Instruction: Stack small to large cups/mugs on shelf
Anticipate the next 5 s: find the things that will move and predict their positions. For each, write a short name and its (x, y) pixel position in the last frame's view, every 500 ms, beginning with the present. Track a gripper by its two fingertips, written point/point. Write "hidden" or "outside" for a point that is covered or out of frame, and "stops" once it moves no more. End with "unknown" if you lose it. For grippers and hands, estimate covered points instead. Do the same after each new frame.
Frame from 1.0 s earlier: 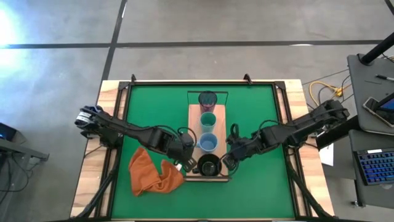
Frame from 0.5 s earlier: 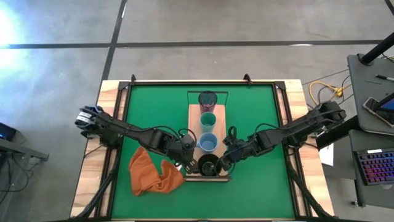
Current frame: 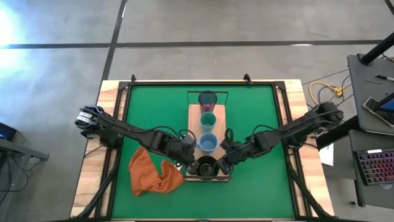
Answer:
robot's left gripper: (195, 160)/(196, 161) (195, 160)/(197, 161) (198, 160)/(200, 162) (190, 139)/(191, 141) (178, 155)/(177, 158) (160, 122)/(159, 125) (161, 129)/(160, 131) (160, 133)/(160, 134) (159, 129)/(159, 130) stops
robot's right gripper: (219, 163)/(219, 163) (220, 163)/(220, 163) (224, 166)/(224, 166) (224, 155)/(224, 155) (255, 159)/(255, 159) (256, 133)/(256, 133) (254, 134)/(254, 134) (255, 135)/(255, 135) (250, 136)/(250, 136) stops

